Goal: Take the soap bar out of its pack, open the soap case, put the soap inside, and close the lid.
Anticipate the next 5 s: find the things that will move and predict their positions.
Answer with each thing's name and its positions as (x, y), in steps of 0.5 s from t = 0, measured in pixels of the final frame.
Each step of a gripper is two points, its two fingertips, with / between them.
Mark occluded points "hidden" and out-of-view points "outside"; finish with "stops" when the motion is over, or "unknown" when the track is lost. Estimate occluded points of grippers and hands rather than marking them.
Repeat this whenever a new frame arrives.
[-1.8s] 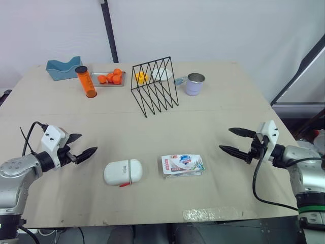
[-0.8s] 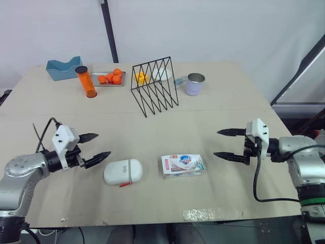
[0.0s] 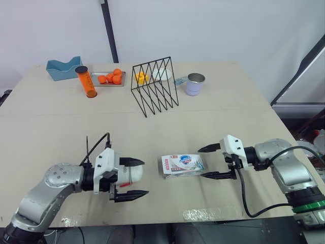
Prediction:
white printed soap pack: (183, 166) (183, 166) (183, 166) (183, 166) (183, 166) (184, 165) (188, 161) (201, 157) (216, 148) (232, 126) (240, 129)
left gripper: (145, 163)/(149, 192) (148, 163)/(152, 192) (148, 162)/(153, 191) (148, 162)/(154, 191) (149, 162)/(154, 191) (149, 162)/(154, 191) (148, 163)/(153, 191) (144, 162)/(149, 190) (141, 161)/(146, 189) (141, 159)/(145, 186) (142, 154)/(148, 180)
right gripper: (198, 151)/(200, 175) (196, 154)/(198, 172) (195, 154)/(197, 172) (195, 154)/(197, 173) (198, 155)/(197, 171) (201, 154)/(198, 168) (204, 148)/(203, 162) (217, 142)/(216, 158) (233, 136)/(231, 151) (250, 126)/(243, 135) (255, 135)/(246, 138)

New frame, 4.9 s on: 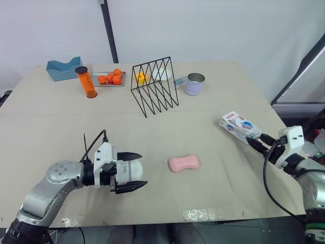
left gripper: (142, 156)/(148, 182) (142, 147)/(150, 170) (142, 148)/(150, 172) (131, 140)/(141, 162) (112, 151)/(117, 175) (105, 161)/(105, 186) (111, 165)/(112, 190) (113, 163)/(116, 188) stops
right gripper: (255, 134)/(246, 137) (255, 139)/(245, 142) (261, 136)/(244, 147) (204, 124)/(199, 146) (183, 137)/(183, 161) (171, 144)/(173, 170) (172, 145)/(174, 171) (172, 145)/(175, 171) (173, 146)/(175, 172) stops

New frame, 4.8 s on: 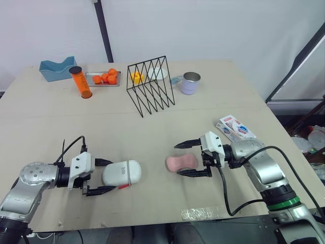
white soap case body with red strap: (116, 174) (117, 173) (131, 164) (139, 159) (140, 159) (142, 160) (142, 161) (142, 161) (142, 161) (141, 163) (141, 164)
white soap case lid: (135, 172) (135, 170) (150, 161) (159, 156) (160, 157) (161, 158) (162, 159) (163, 160) (170, 159) (201, 151) (218, 147)
left gripper: (114, 163)/(116, 187) (114, 163)/(116, 186) (126, 153)/(129, 177) (135, 147)/(138, 172) (136, 147)/(139, 173) (138, 148)/(141, 173) (138, 148)/(141, 174) (138, 149)/(141, 174) (137, 149)/(140, 174) (135, 153)/(139, 177) (134, 155)/(138, 179)
right gripper: (174, 147)/(177, 173) (173, 148)/(176, 173) (166, 152)/(164, 167) (161, 154)/(157, 163) (160, 155)/(156, 161) (159, 155)/(155, 160) (159, 157)/(156, 160) (161, 158)/(158, 161) (169, 158)/(165, 161) (202, 147)/(198, 155) (219, 142)/(214, 151)

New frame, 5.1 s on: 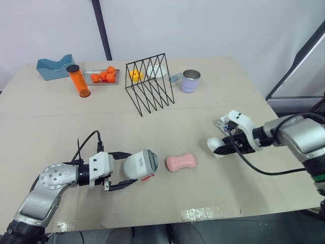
white soap case body with red strap: (141, 164) (141, 166) (140, 167) (134, 168) (129, 169) (124, 169) (124, 168) (122, 168) (111, 168) (106, 169) (105, 170)
white soap case lid: (216, 147) (206, 146) (206, 146) hidden hidden hidden hidden hidden hidden hidden hidden
grey ribbed soap tray: (143, 165) (143, 166) (142, 167) (138, 168) (133, 169) (130, 170) (131, 169) (139, 171) (141, 173) stops
left gripper: (134, 155)/(138, 179) (134, 157)/(139, 180) (133, 157)/(137, 181) (127, 157)/(130, 181) (121, 158)/(124, 180) (117, 158)/(118, 180) (117, 157)/(117, 178) (115, 157)/(115, 178) (105, 157)/(105, 179) (102, 156)/(100, 179) (103, 157)/(99, 181)
right gripper: (217, 143)/(213, 152) (215, 145)/(209, 159) (205, 125)/(200, 142) (192, 134)/(190, 155) (179, 143)/(181, 168) (168, 150)/(173, 178) stops

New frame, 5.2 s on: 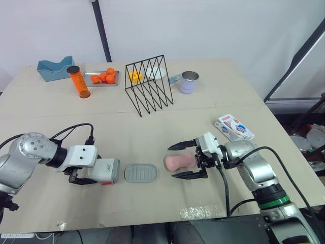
pink soap bar: (181, 162) (181, 162) (181, 162) (181, 162) (181, 162) (181, 162) (181, 162) (181, 161) (175, 158) (155, 164) (141, 169)
left gripper: (102, 158)/(97, 182) (106, 158)/(102, 184) (117, 142)/(114, 170) (133, 158)/(133, 188) (137, 165)/(138, 196) (141, 165)/(142, 195) (142, 164)/(143, 195) (143, 164)/(144, 194) (133, 157)/(134, 186) (124, 155)/(124, 183) (119, 155)/(119, 182)
right gripper: (168, 149)/(172, 176) (168, 148)/(172, 176) (175, 147)/(178, 172) (174, 148)/(178, 171) (175, 149)/(179, 172) (175, 149)/(179, 171) (175, 154)/(178, 171) (175, 155)/(178, 169) (170, 152)/(172, 166) (152, 157)/(152, 172) (139, 161)/(137, 178)

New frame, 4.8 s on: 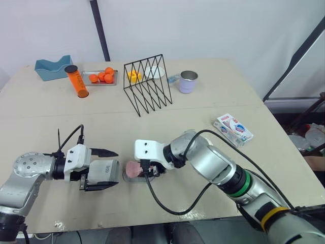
left gripper: (119, 155)/(119, 182) (119, 155)/(119, 182) (118, 154)/(119, 181) (118, 156)/(117, 183) (113, 155)/(111, 182) (99, 160)/(94, 187) (100, 164)/(96, 192) (101, 164)/(99, 190) stops
right gripper: (139, 161)/(138, 176) (138, 160)/(136, 181) (136, 159)/(135, 187) (140, 156)/(143, 185) (150, 155)/(155, 184) (152, 156)/(157, 185) (153, 156)/(157, 185) (153, 156)/(158, 185) (153, 157)/(158, 185) (153, 157)/(158, 186) (149, 159)/(153, 186)

